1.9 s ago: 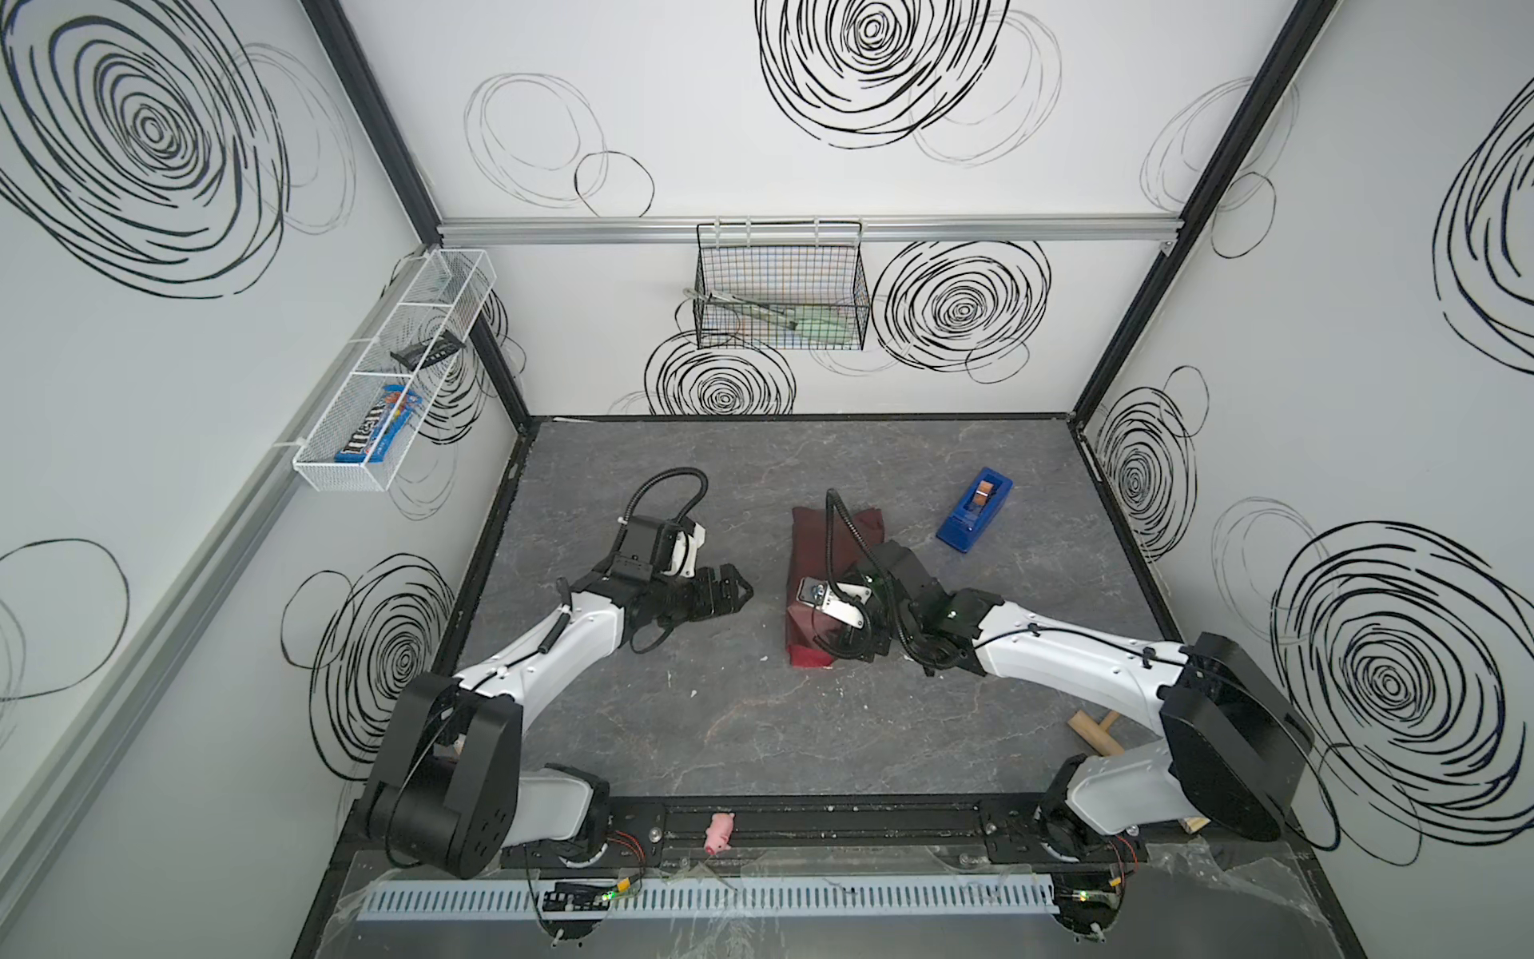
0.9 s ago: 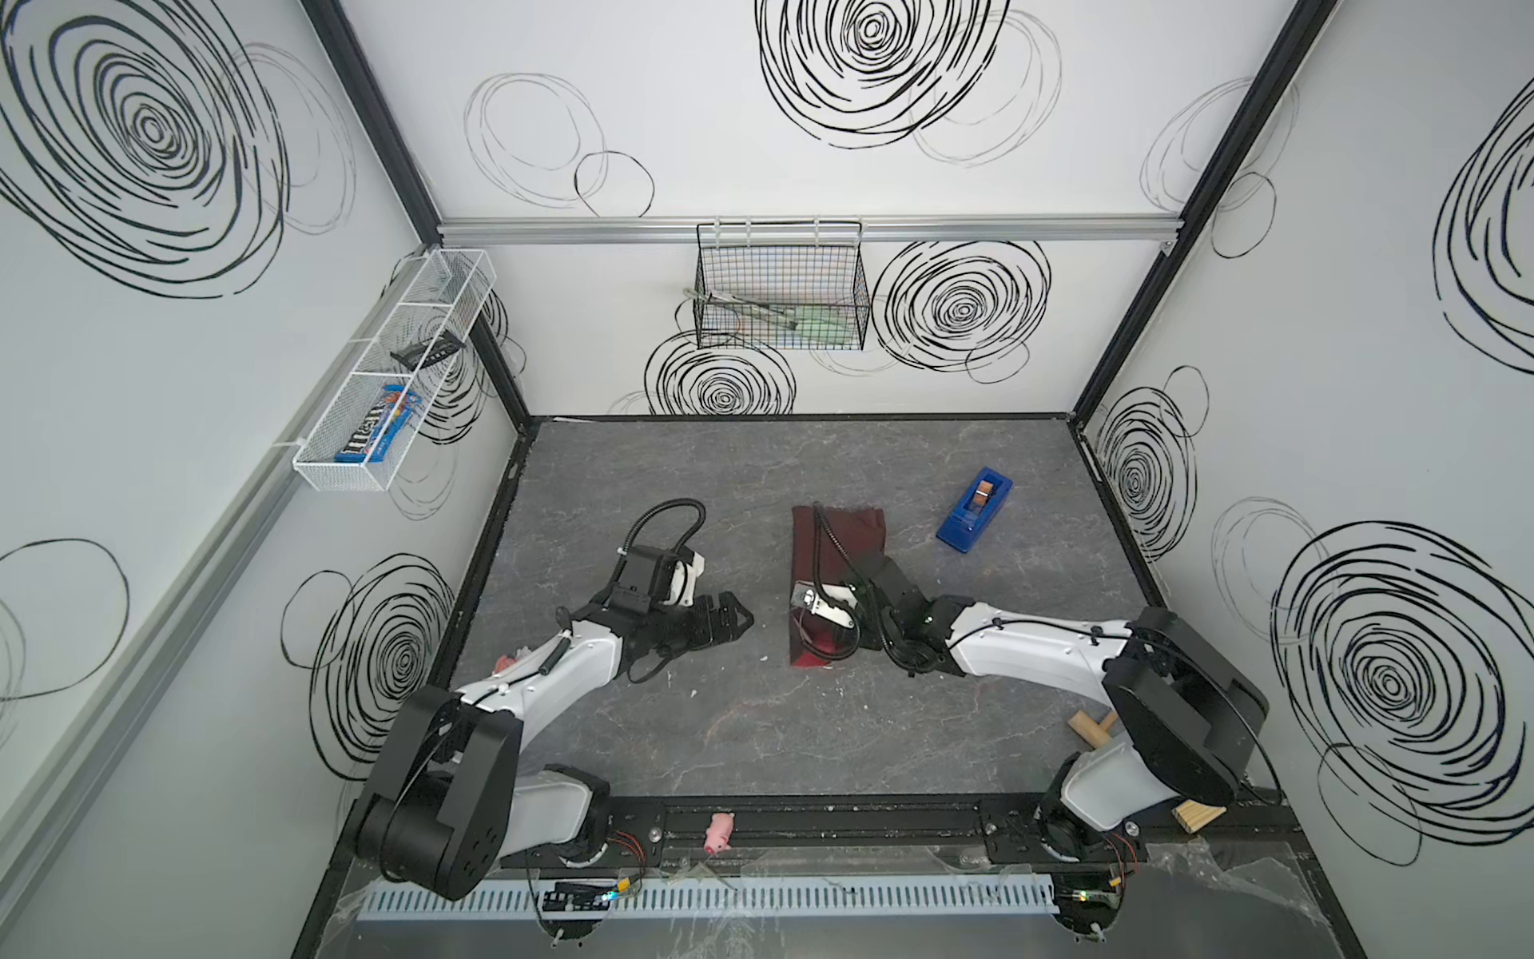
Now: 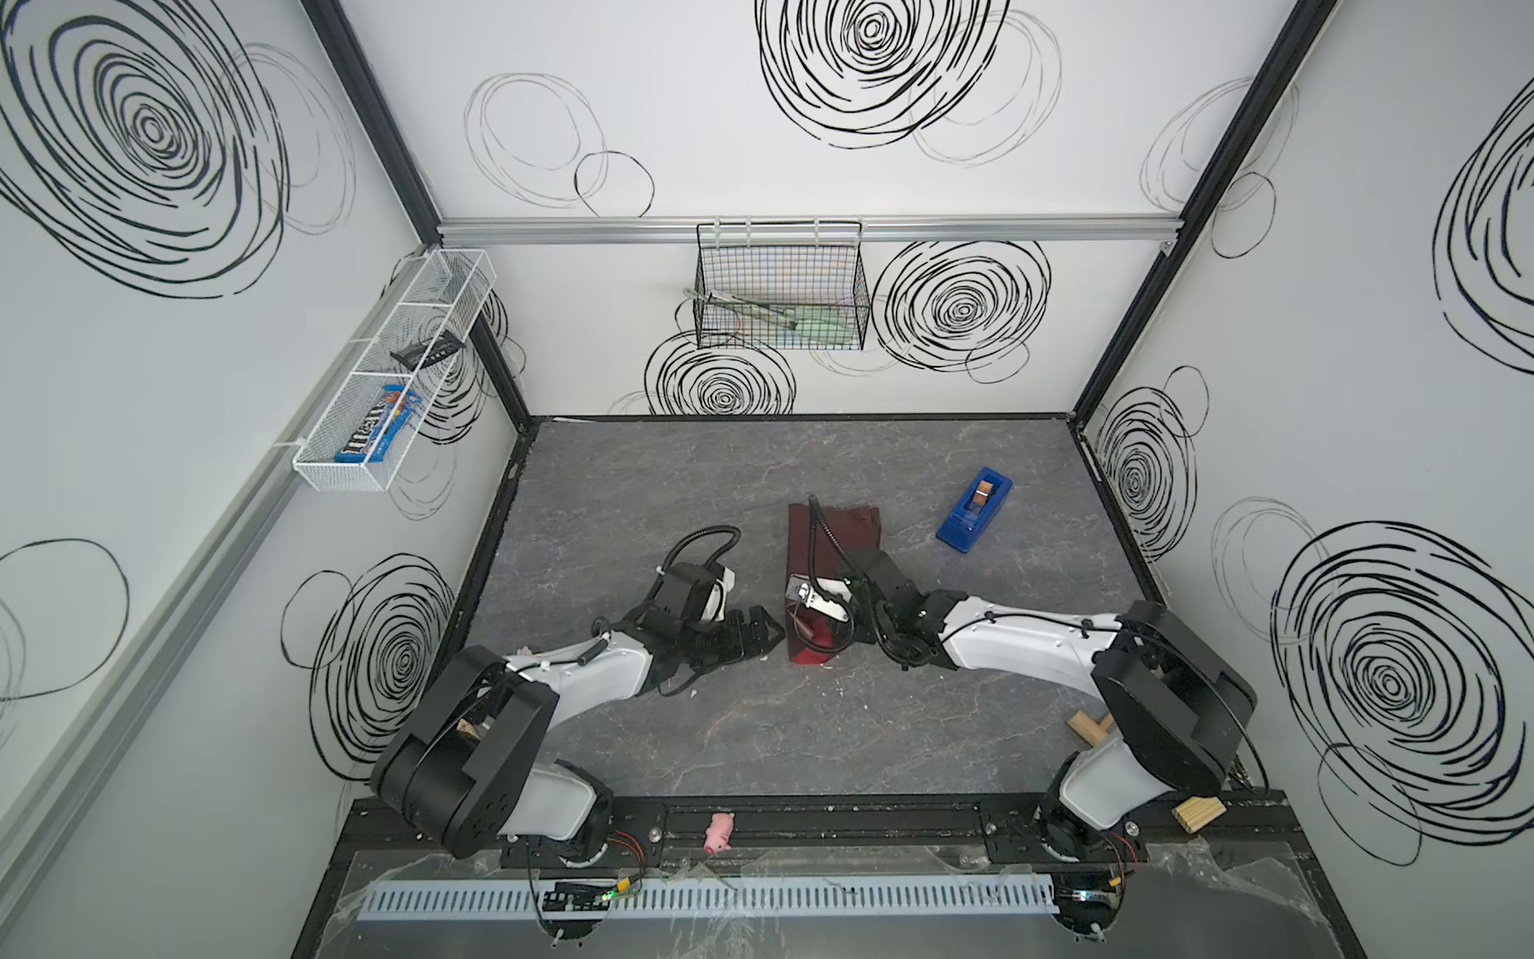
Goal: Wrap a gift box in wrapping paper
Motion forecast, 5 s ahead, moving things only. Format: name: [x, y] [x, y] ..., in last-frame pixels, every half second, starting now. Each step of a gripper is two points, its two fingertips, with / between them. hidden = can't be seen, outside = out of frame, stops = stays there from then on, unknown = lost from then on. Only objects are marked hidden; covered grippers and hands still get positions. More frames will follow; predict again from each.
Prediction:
left gripper: [786, 631]/[784, 635] [793, 628]/[791, 635] [783, 601]/[781, 608] [798, 593]/[795, 600] [819, 593]/[816, 600] [822, 597]/[818, 604] [823, 606]/[818, 613] [831, 617]/[825, 625] [839, 629]/[832, 636] stops
right gripper: [805, 633]/[810, 640] [805, 633]/[810, 640] [843, 559]/[846, 566] [870, 554]/[872, 561] [857, 571]/[860, 578] [857, 565]/[859, 572] [876, 565]/[878, 572] [889, 581]/[891, 588] [903, 597]/[905, 604] [901, 615]/[904, 622] [877, 636]/[880, 643]

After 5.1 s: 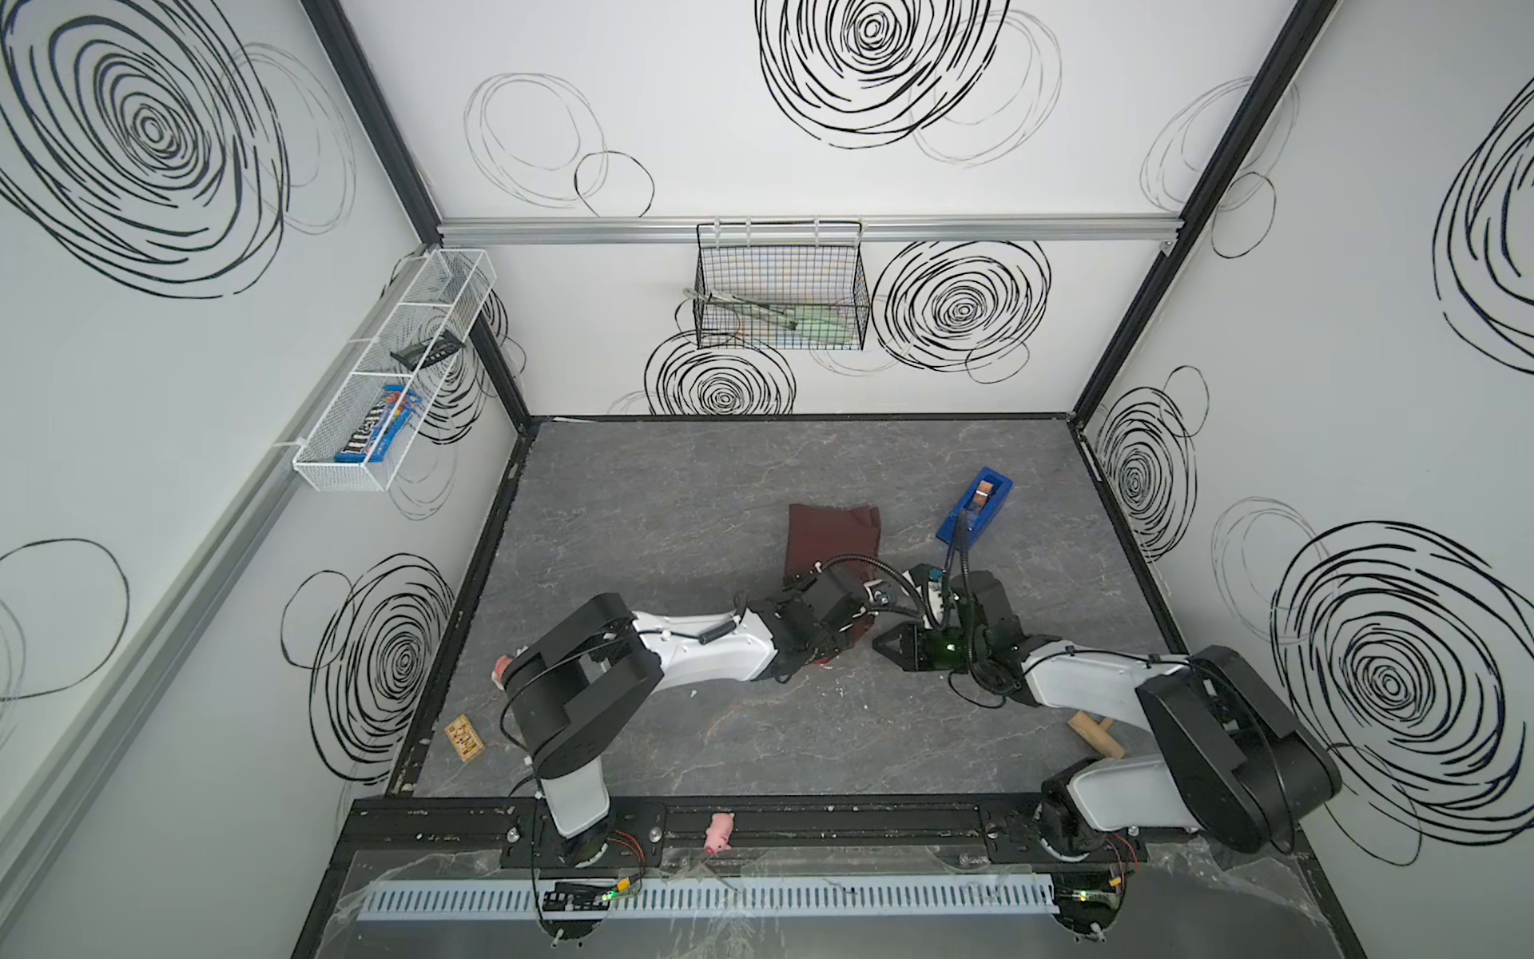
left gripper: [841, 640]/[834, 647] [841, 640]/[834, 647] [838, 640]/[831, 647] [820, 608]/[814, 616] [791, 611]/[787, 619] [773, 647]/[771, 652] [786, 640]/[783, 645] [802, 634]/[800, 639] stops
right gripper: [872, 640]/[875, 647] [850, 634]/[852, 642] [843, 629]/[846, 636] stops

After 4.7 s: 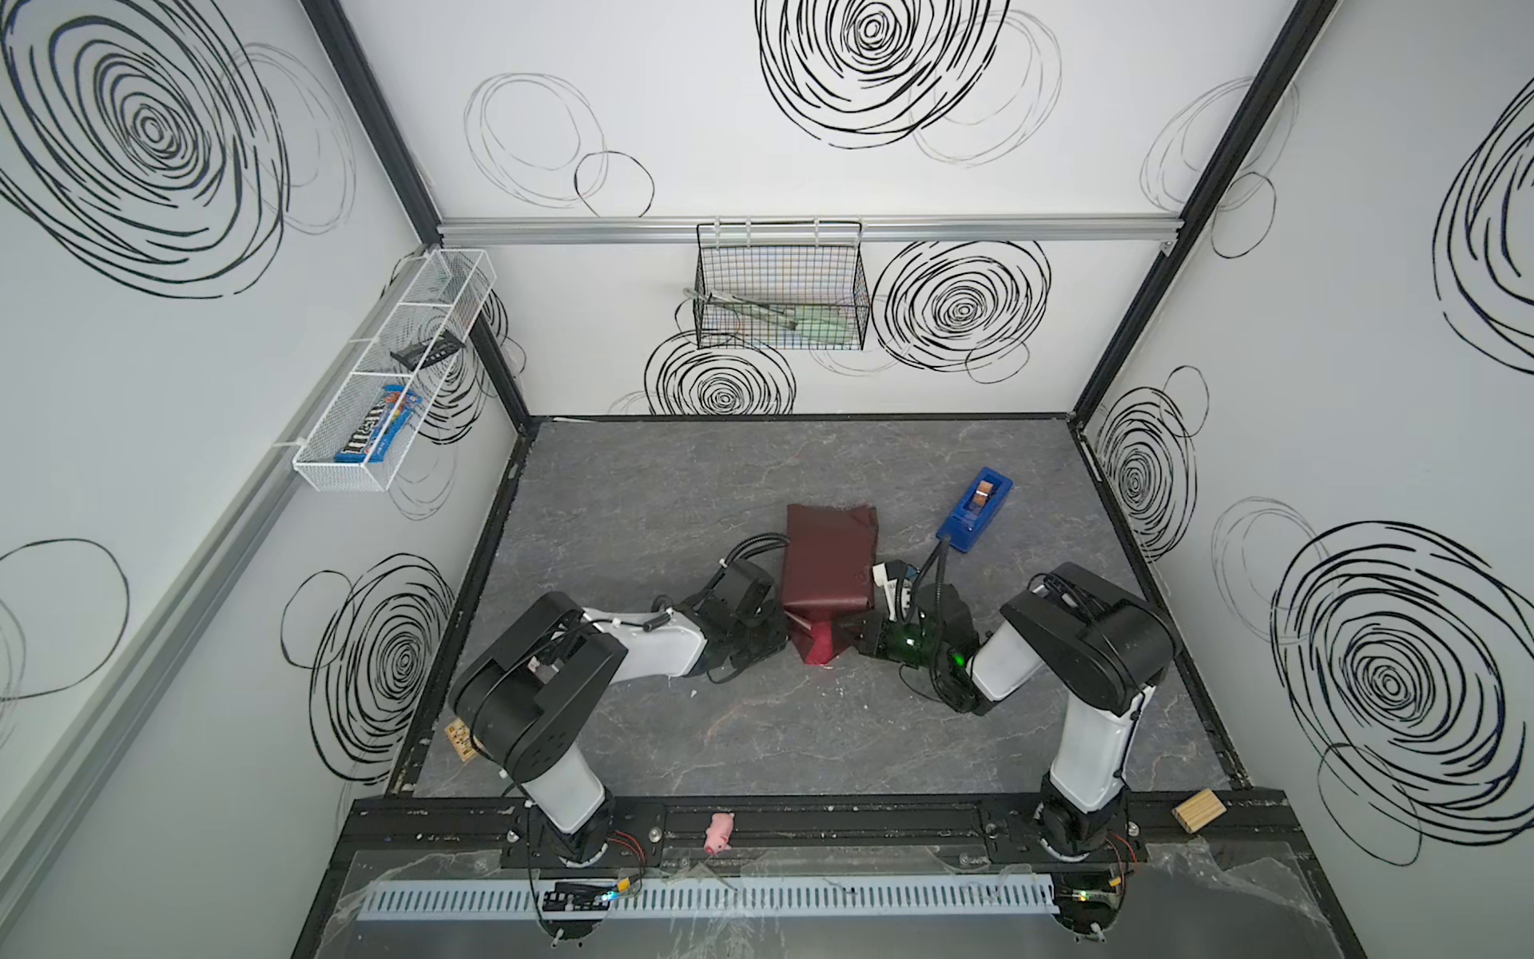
right gripper: [834, 626]/[836, 633] [834, 623]/[836, 631] [834, 623]/[836, 631] [834, 623]/[836, 631] [834, 623]/[836, 631] [834, 623]/[836, 631] [841, 629]/[844, 636] [851, 637]/[853, 644] [858, 643]/[860, 650] stops

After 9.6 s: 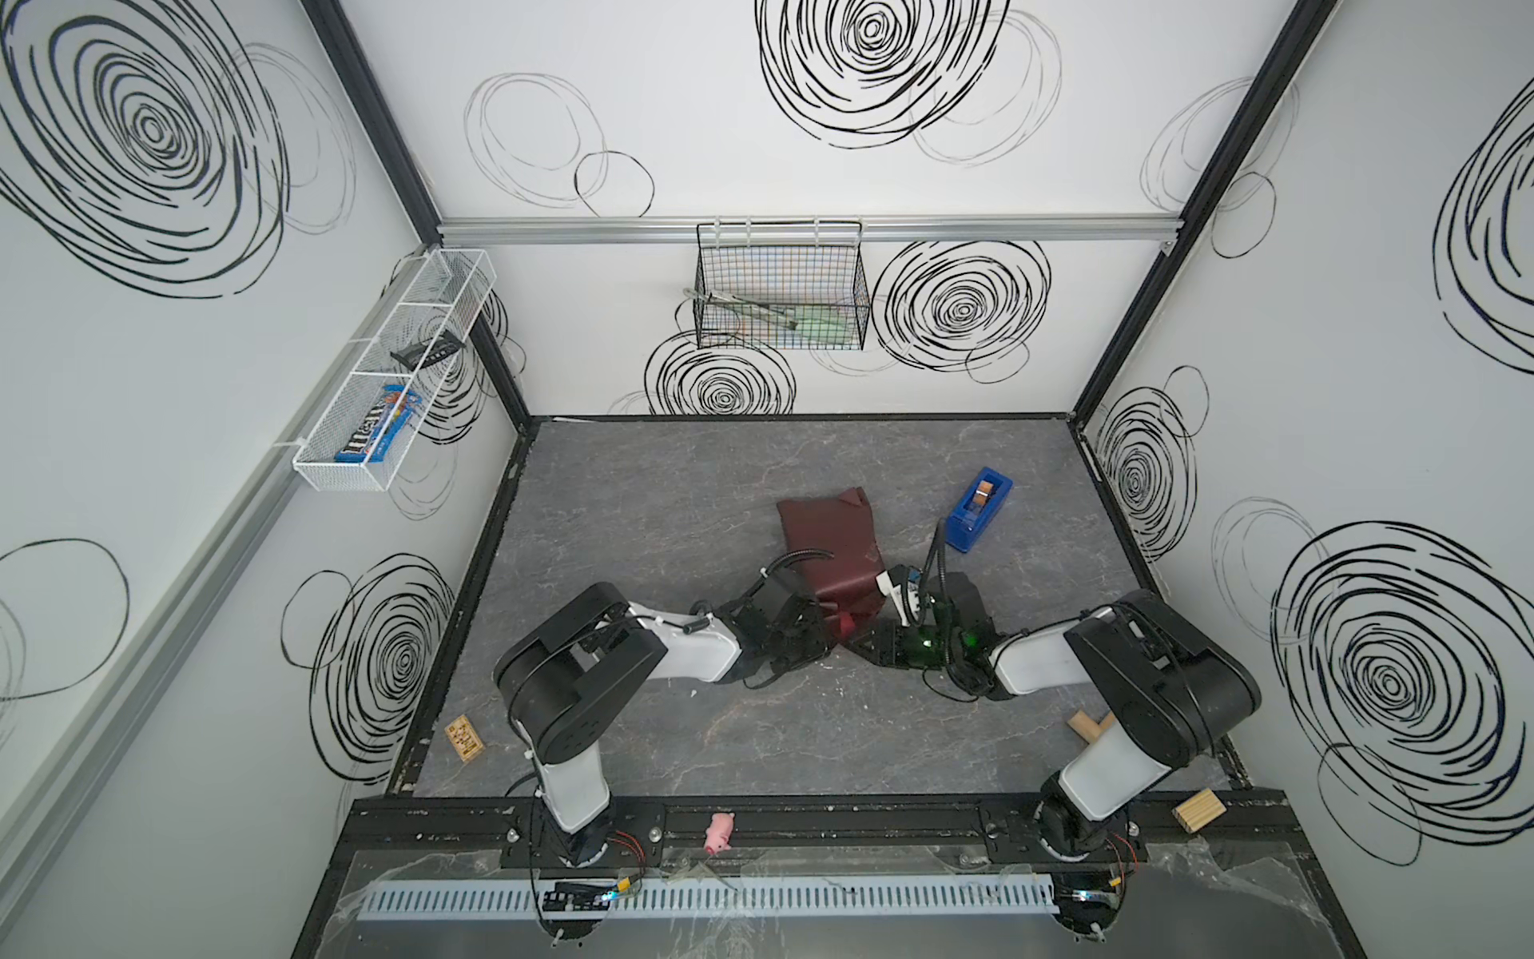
left gripper: [839, 635]/[836, 643] [835, 638]/[833, 645] [832, 640]/[830, 648] [823, 637]/[821, 644] [801, 620]/[798, 626] [791, 621]/[789, 627] [789, 621]/[786, 628] [796, 638]/[794, 643] stops
right gripper: [844, 640]/[846, 647] [850, 630]/[852, 637] [856, 620]/[858, 627] [860, 613]/[863, 620] [860, 620]/[863, 628] [861, 623]/[864, 631] [863, 623]/[865, 631] [859, 623]/[861, 631] [860, 621]/[862, 629] [851, 621]/[853, 628] [843, 617]/[845, 624]

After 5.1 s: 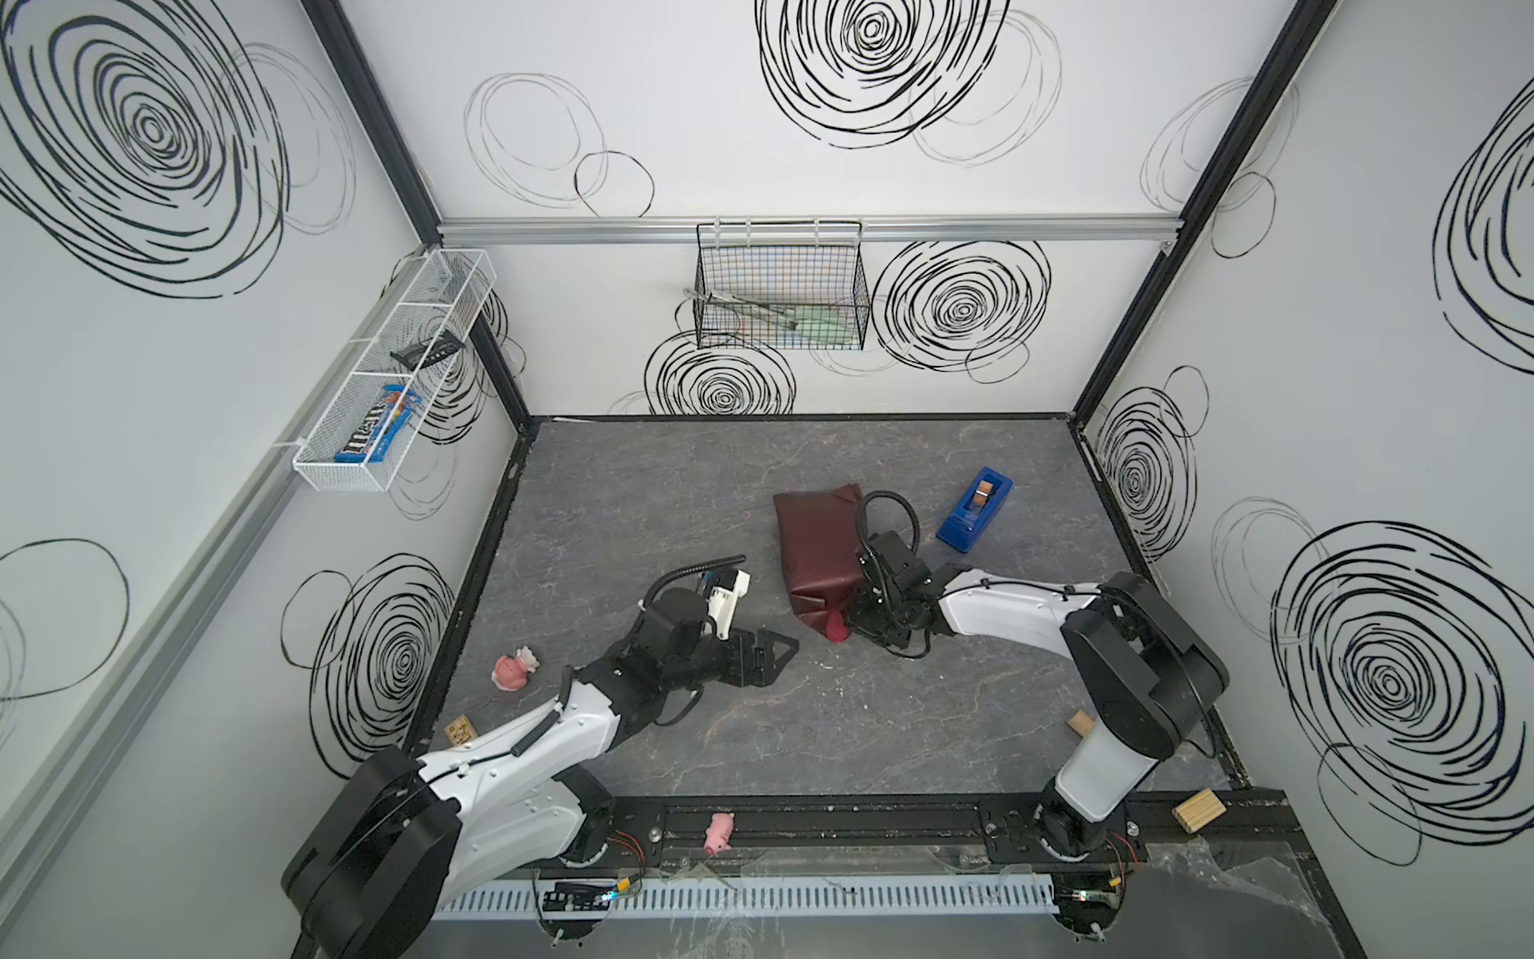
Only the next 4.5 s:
right gripper: [841, 616]/[844, 623] [841, 622]/[844, 629] [843, 628]/[846, 635] [845, 632]/[848, 640] [841, 637]/[844, 644] [835, 642]/[838, 649] [832, 649]/[834, 656] [832, 651]/[834, 658] [843, 643]/[846, 651] [865, 620]/[868, 627]

